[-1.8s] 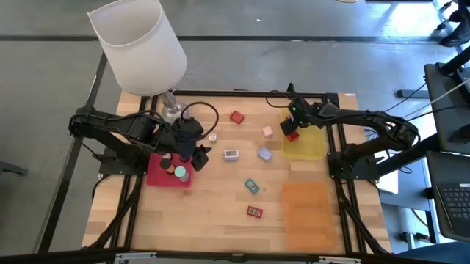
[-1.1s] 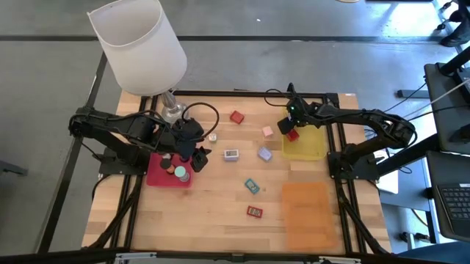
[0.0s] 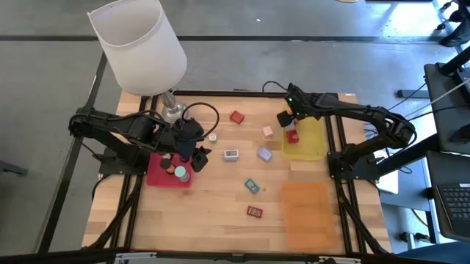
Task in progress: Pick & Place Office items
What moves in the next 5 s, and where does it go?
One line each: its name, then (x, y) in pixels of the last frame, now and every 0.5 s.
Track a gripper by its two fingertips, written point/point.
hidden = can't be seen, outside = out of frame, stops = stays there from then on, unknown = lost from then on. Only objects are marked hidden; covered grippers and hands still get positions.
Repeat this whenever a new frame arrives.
red sharpener: (236, 117) (236, 117) (236, 117) (236, 117) (236, 117) (236, 117) (236, 117) (236, 116) (239, 109) (257, 102) (282, 110)
robot's left gripper: (204, 140)/(211, 150) (204, 135)/(211, 146) (207, 132)/(214, 143) (207, 132)/(214, 143) (207, 132)/(214, 143) (207, 132)/(214, 143) (207, 132)/(214, 143) (207, 132)/(214, 143) (207, 132)/(214, 143) (206, 130)/(214, 140) (205, 122)/(214, 133)
robot's right gripper: (284, 117)/(297, 111) (273, 103)/(284, 98) (247, 108)/(257, 101) (237, 119)/(249, 111) (231, 116)/(243, 107) (232, 119)/(242, 108) (234, 122)/(243, 111) (237, 119)/(243, 111) (240, 117)/(245, 111) (254, 104)/(260, 97) (290, 121)/(298, 116)

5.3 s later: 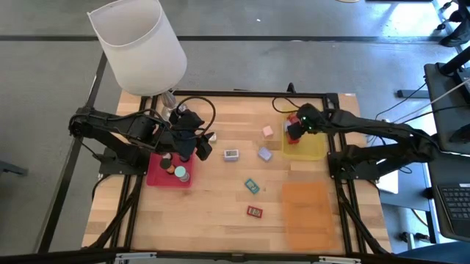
robot's right gripper: (295, 127)/(303, 123) (289, 124)/(297, 122) (287, 126)/(297, 123) (284, 117)/(299, 113) (262, 119)/(274, 114) (258, 136)/(269, 128) (261, 135)/(271, 126) (263, 131)/(273, 121) (264, 135)/(272, 124) (264, 138)/(269, 127) (265, 136)/(268, 128)

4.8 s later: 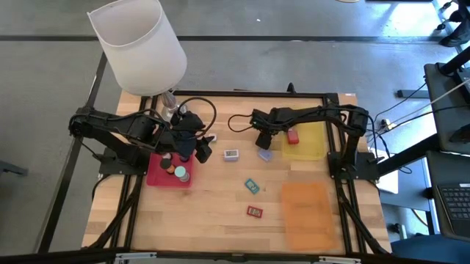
robot's right gripper: (265, 137)/(269, 129) (257, 130)/(261, 122) (263, 125)/(268, 117) (289, 133)/(297, 128) (288, 134)/(296, 129) (287, 134)/(295, 128) (285, 129)/(297, 121) (264, 141)/(275, 133) (262, 154)/(271, 144) (262, 158)/(269, 147) (263, 158)/(269, 150)

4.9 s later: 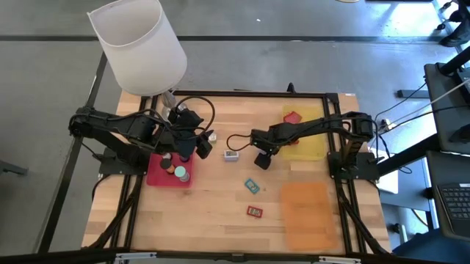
lavender sharpener: (264, 154) (273, 140) (282, 126) (299, 123) (305, 126) (304, 130) stops
robot's left gripper: (204, 120)/(213, 130) (204, 120)/(213, 130) (203, 117)/(212, 127) (203, 116)/(212, 126) (202, 111)/(212, 120) (202, 112)/(212, 121) (202, 112)/(212, 122) (202, 112)/(212, 122) (214, 124)/(221, 135) (219, 128)/(219, 140) (213, 132)/(215, 143)
robot's right gripper: (263, 159)/(269, 148) (264, 159)/(268, 152) (268, 135)/(273, 127) (298, 129)/(305, 124) (301, 131)/(309, 128) (302, 135)/(310, 131) (301, 136)/(310, 131) (300, 134)/(312, 129) (295, 116)/(307, 108) (291, 115)/(303, 107) (290, 116)/(302, 108)

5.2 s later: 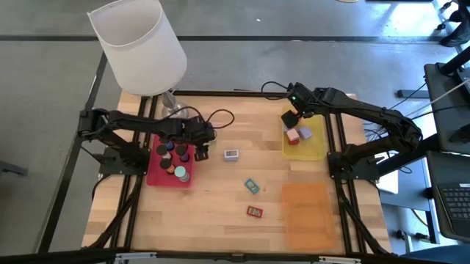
green and white sharpener: (212, 138) hidden hidden hidden (239, 128) (241, 117) (245, 102) (252, 106) (259, 109) stops
robot's left gripper: (207, 135)/(209, 146) (214, 133)/(214, 143) (213, 135)/(213, 145) (213, 138)/(214, 145) (225, 132)/(226, 138) (249, 114)/(251, 122) (245, 94)/(249, 103) (253, 101)/(256, 111) (260, 102)/(263, 112) (260, 99)/(263, 109) (260, 98)/(263, 109)
robot's right gripper: (290, 116)/(302, 108) (290, 116)/(302, 108) (290, 116)/(302, 108) (290, 116)/(302, 108) (285, 120)/(297, 112) (262, 125)/(265, 120) (265, 107)/(255, 105) (266, 101)/(253, 99) (265, 103)/(252, 101) (263, 103)/(253, 101) (260, 103)/(255, 101)

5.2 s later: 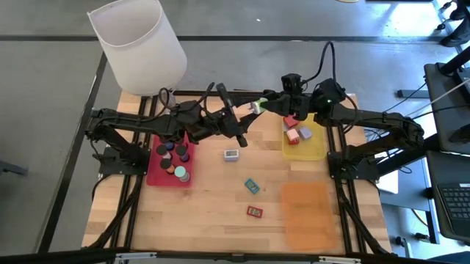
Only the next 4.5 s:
robot's left gripper: (260, 98)/(264, 109) (244, 83)/(254, 97) (240, 90)/(252, 101) (240, 92)/(252, 102) (240, 94)/(252, 103) (233, 87)/(246, 96) (232, 86)/(245, 96) (232, 86)/(245, 96) (230, 84)/(243, 94) (228, 83)/(241, 93)
robot's right gripper: (260, 102)/(255, 101) (264, 93)/(259, 92) (273, 107)/(275, 106) (309, 104)/(315, 100) (310, 112)/(316, 108) (307, 119)/(313, 116) (306, 120)/(312, 117) (303, 117)/(310, 116) stops

